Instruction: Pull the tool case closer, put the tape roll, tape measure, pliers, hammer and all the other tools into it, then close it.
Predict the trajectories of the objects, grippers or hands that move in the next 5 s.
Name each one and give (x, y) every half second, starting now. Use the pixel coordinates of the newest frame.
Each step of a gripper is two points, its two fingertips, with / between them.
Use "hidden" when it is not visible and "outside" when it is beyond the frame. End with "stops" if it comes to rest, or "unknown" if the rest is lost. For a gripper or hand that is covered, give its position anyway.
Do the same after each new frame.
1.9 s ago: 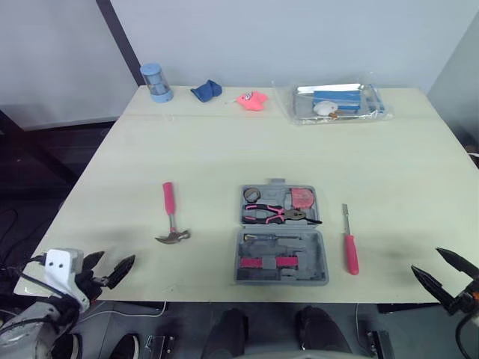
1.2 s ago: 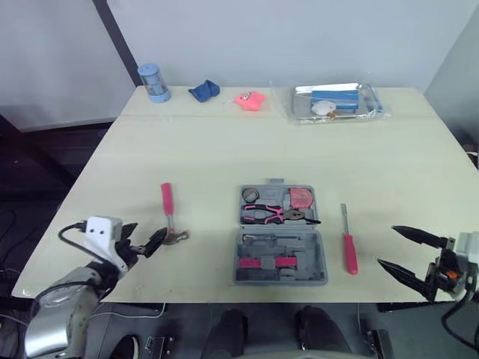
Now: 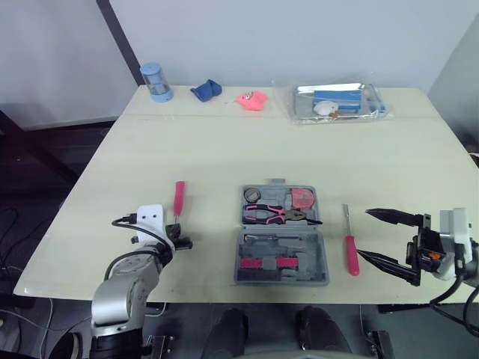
pink-handled claw hammer: (177, 213) (184, 225) (192, 232) (192, 233) (191, 234) (191, 236) (191, 236) (191, 236) (187, 234) (173, 239) (170, 248)
left gripper: (174, 225)/(180, 224) (180, 237)/(188, 236) (185, 245)/(198, 244) (181, 233)/(199, 233) (177, 220)/(200, 222) (174, 208)/(201, 212) (177, 213)/(200, 215) (181, 217)/(200, 218) (180, 222)/(190, 222) (166, 232)/(174, 230) (169, 234)/(177, 233)
right gripper: (356, 250)/(365, 211) (356, 251)/(365, 212) (356, 253)/(364, 214) (355, 252)/(363, 213) (353, 250)/(362, 211) (352, 249)/(362, 210) (352, 249)/(361, 210) (352, 250)/(361, 210) (351, 270)/(354, 223) (349, 271)/(352, 224) (346, 268)/(349, 222)

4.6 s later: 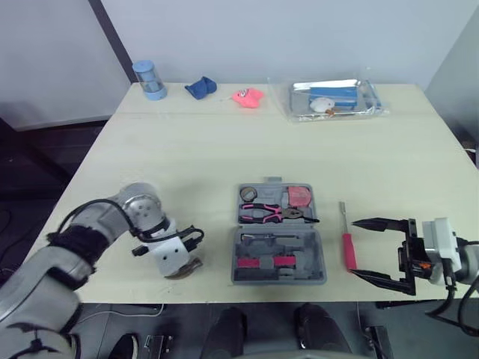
pink-handled claw hammer: (169, 241) (171, 250) (172, 259) (182, 257) (189, 246) (192, 242) (192, 242) (192, 242) (192, 242) (191, 242) (185, 242)
left gripper: (162, 234)/(171, 232) (171, 233)/(179, 234) (179, 233)/(188, 236) (185, 223)/(195, 225) (188, 213)/(206, 218) (178, 227)/(204, 227) (184, 220)/(202, 220) (188, 216)/(201, 217) (192, 216)/(203, 217) stops
right gripper: (349, 270)/(352, 223) (346, 268)/(348, 222) (343, 265)/(345, 220) (341, 266)/(343, 221) (341, 265)/(343, 221) (341, 266)/(344, 221) (342, 264)/(344, 219) stops

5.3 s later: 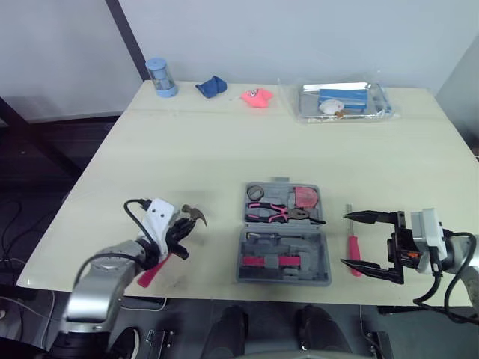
pink-handled claw hammer: (172, 243) (223, 222) (260, 227) (274, 237) (279, 244) (280, 250) stops
left gripper: (190, 218)/(195, 222) (258, 215)/(260, 220) (293, 231)/(295, 237) (302, 242)/(304, 248) (305, 248)/(306, 254) (306, 249)/(307, 255) (306, 244)/(307, 253) (304, 236)/(305, 245) (301, 231)/(302, 237) (298, 226)/(299, 230) (288, 239)/(289, 242)
right gripper: (340, 260)/(343, 216) (341, 260)/(344, 217) (338, 262)/(347, 221) (353, 267)/(361, 226) (360, 269)/(368, 228) (359, 270)/(368, 229) (358, 269)/(367, 228) (357, 267)/(366, 226) (356, 266)/(364, 225) stops

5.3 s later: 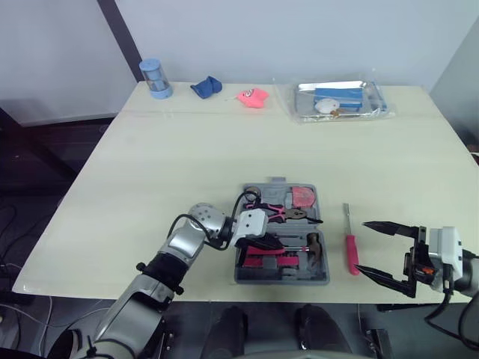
left gripper: (282, 245)/(283, 248) (283, 246)/(284, 249) (269, 222)/(269, 225) (254, 198)/(255, 201) (162, 229)/(180, 248) (144, 235)/(166, 254) (174, 210)/(191, 237) (207, 211)/(214, 249) (217, 212)/(222, 254) (221, 217)/(223, 260) (224, 220)/(226, 265)
right gripper: (354, 265)/(362, 224) (354, 266)/(362, 224) (362, 264)/(373, 228) (370, 263)/(383, 231) (409, 282)/(427, 256) (426, 283)/(446, 260) (378, 255)/(398, 230) (356, 249)/(367, 218) (369, 249)/(353, 215) (368, 250)/(343, 224) (364, 247)/(338, 231)

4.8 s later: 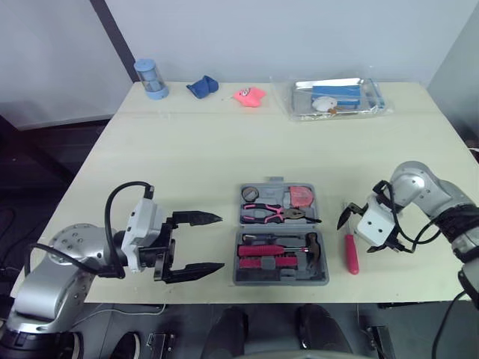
pink-handled screwdriver: (350, 245) (350, 245) (366, 246) (375, 244) (366, 240) (361, 241) (360, 242) (360, 242) (352, 243) (312, 252) (283, 269)
left gripper: (223, 219)/(225, 264) (226, 221)/(228, 267) (226, 219)/(228, 265) (233, 217)/(233, 265) (240, 216)/(238, 264) (241, 217)/(239, 265) (239, 219)/(236, 268) (231, 218)/(227, 267) (221, 219)/(216, 266) (208, 224)/(202, 270) (192, 233)/(186, 280)
right gripper: (367, 251)/(338, 229) (359, 241)/(338, 235) (369, 247)/(360, 241) (374, 249)/(373, 242) (361, 242)/(367, 238) (356, 240)/(363, 236) (350, 242)/(366, 231) (352, 243)/(366, 234) (347, 245)/(355, 238) (310, 257)/(312, 244) (284, 274)/(284, 262)

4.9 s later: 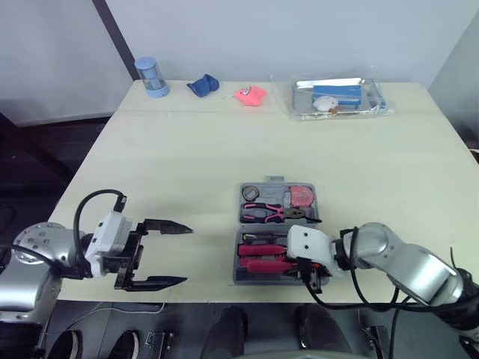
pink-handled screwdriver: (285, 268) (276, 273) (272, 274) (272, 274) (272, 274) (272, 274) (272, 274) (272, 274) (272, 274) (274, 275) (276, 275)
left gripper: (193, 231)/(188, 278) (187, 239)/(179, 288) (186, 243)/(177, 293) (186, 242)/(177, 293) (187, 241)/(178, 291) (188, 240)/(179, 290) (198, 215)/(202, 248) (215, 229)/(215, 231) (228, 228)/(228, 230) (236, 227)/(236, 229) (245, 226)/(245, 228)
right gripper: (284, 273)/(285, 261) (281, 279)/(281, 268) (276, 280)/(276, 269) (265, 279)/(266, 272) (265, 276)/(266, 273) (273, 272)/(274, 269) (318, 232)/(318, 230) (318, 230)/(318, 228) (316, 229)/(316, 227) stops

